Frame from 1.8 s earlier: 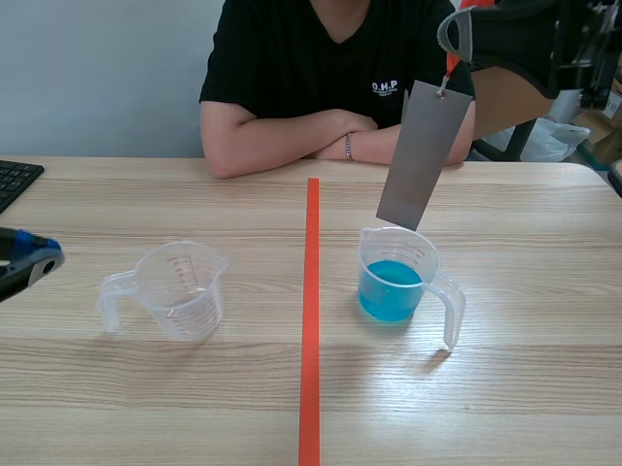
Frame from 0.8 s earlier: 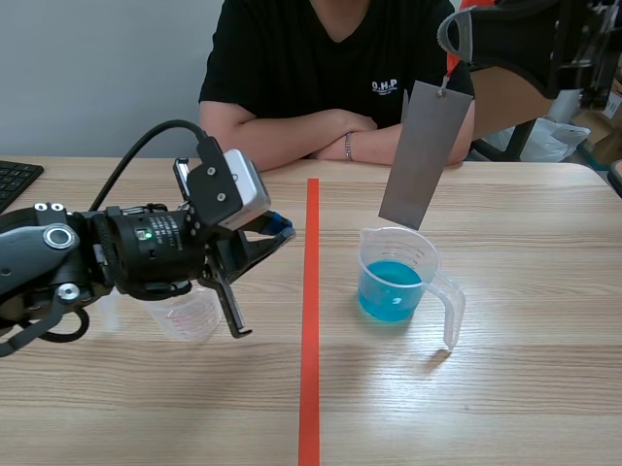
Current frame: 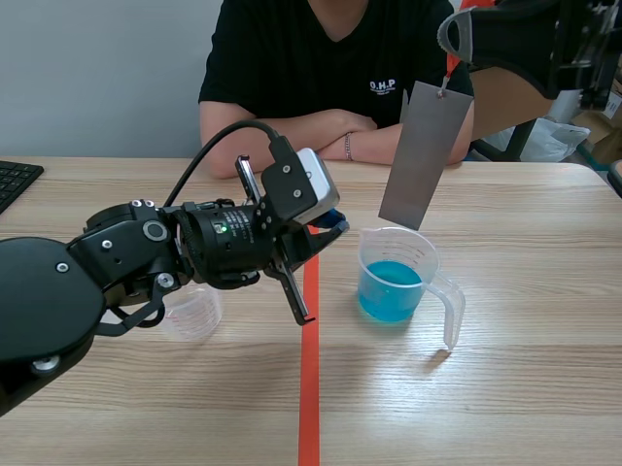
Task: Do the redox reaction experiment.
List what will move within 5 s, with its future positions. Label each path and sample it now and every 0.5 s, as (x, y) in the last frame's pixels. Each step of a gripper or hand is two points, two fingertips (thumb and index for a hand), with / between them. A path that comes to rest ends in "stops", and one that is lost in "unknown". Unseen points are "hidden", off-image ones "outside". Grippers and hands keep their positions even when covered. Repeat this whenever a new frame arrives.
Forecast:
metal plate with red tab: (427, 149) (427, 149) (427, 149) (427, 149) (427, 149) (427, 149) (427, 149) (422, 143) (392, 133) (313, 132) (205, 132)
robot's left gripper: (341, 224)/(341, 224) (357, 205)/(357, 205) (359, 204)/(359, 204) (355, 208)/(355, 208) (355, 208)/(355, 208) (289, 233)/(289, 233) (23, 329)/(23, 329) outside outside outside outside
robot's right gripper: (450, 28)/(451, 27) (450, 28)/(451, 27) (450, 28)/(451, 27) (450, 28)/(451, 27) (450, 28)/(451, 27) (450, 28)/(451, 27) (450, 28)/(451, 27) (450, 26)/(451, 25) (413, 15)/(414, 14) (315, 8)/(316, 6) outside

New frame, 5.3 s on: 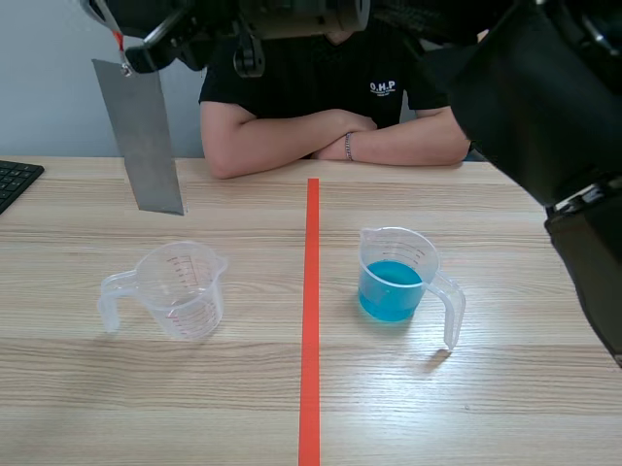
metal plate with red tab: (141, 132) (148, 161) (154, 190) (162, 218) (175, 238) (181, 261) (184, 286) (185, 296) stops
human hand (person's right) on the left: (369, 118)/(377, 126) (369, 118)/(377, 126) (369, 118)/(377, 126) (369, 118)/(377, 126) (369, 118)/(377, 126) (369, 118)/(377, 126) (369, 118)/(377, 126) (369, 118)/(377, 126) (373, 115)/(381, 123) (380, 116)/(388, 124) (380, 99)/(384, 110)
robot's left gripper: outside outside outside outside outside outside outside outside outside outside outside/(44, 332)
robot's right gripper: outside (67, 28)/(69, 27) (102, 88)/(104, 86) (120, 131)/(122, 129) (138, 159)/(140, 157) (124, 207)/(149, 170) (54, 208)/(125, 146) (202, 158)/(267, 100) (384, 194)/(448, 138) (390, 248)/(455, 186) (396, 247)/(464, 187)

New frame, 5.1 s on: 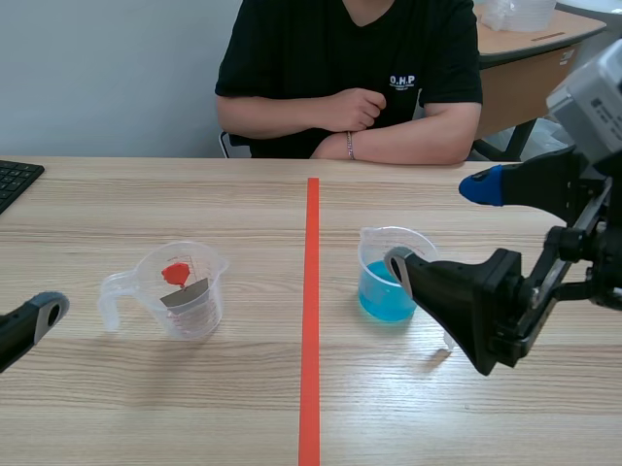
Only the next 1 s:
human hand (person's right) on the left: (380, 96)/(383, 107) (237, 133)/(231, 141) (95, 170)/(79, 176)
robot's left gripper: outside/(52, 297) (39, 174)/(105, 246) (74, 156)/(152, 223)
robot's right gripper: (397, 253)/(464, 190) (378, 225)/(455, 165) (376, 331)/(453, 256)

